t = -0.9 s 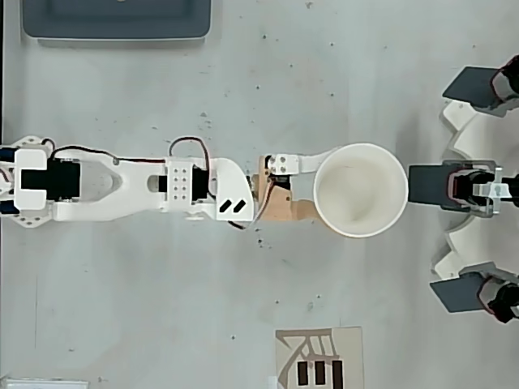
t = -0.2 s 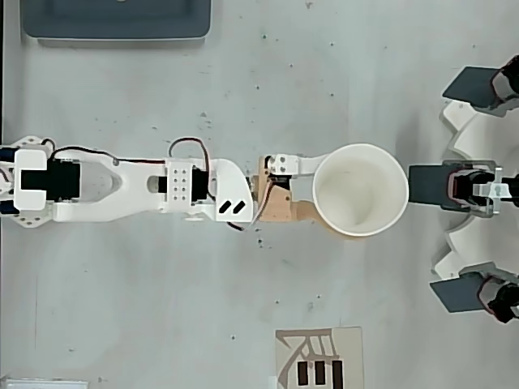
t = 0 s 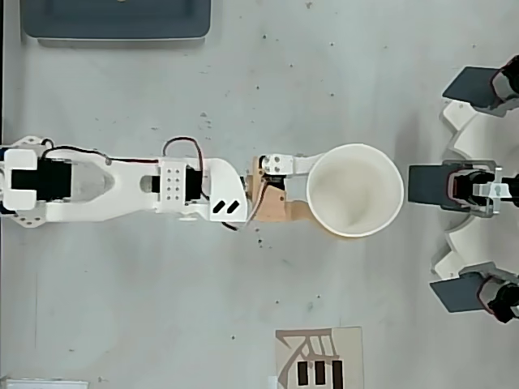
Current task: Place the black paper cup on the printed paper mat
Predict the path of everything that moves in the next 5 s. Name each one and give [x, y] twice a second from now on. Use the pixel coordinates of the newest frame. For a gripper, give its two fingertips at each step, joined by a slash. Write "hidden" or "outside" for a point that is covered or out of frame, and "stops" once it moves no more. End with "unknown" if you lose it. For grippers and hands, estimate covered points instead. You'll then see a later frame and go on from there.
black paper cup with white interior: [354, 190] [327, 192] [277, 194] [239, 206] [227, 243] [241, 288] [269, 346] [289, 372] [304, 378] [319, 384] [324, 384]
gripper: [352, 197]/[352, 194] [327, 196]/[327, 193] [282, 197]/[283, 194] [246, 209]/[246, 205] [233, 241]/[234, 236] [245, 284]/[247, 278] [272, 342]/[275, 337] outside/[308, 385] outside outside outside/[333, 387]

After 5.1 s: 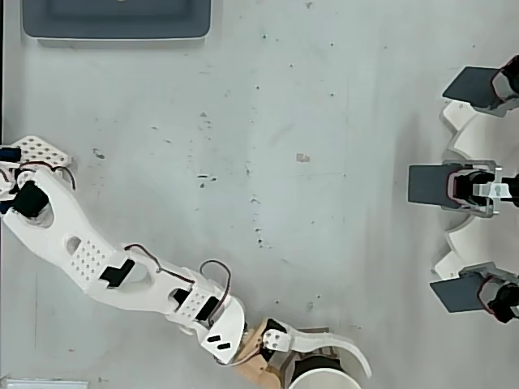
gripper: outside/[334, 380] outside/[333, 380] outside/[320, 368] outside/[293, 347] [239, 344]/[278, 283] [253, 269]/[273, 196] [280, 201]/[281, 158] [316, 186]/[316, 161] [352, 189]/[352, 174] [363, 197]/[363, 191] [362, 197]/[362, 193]

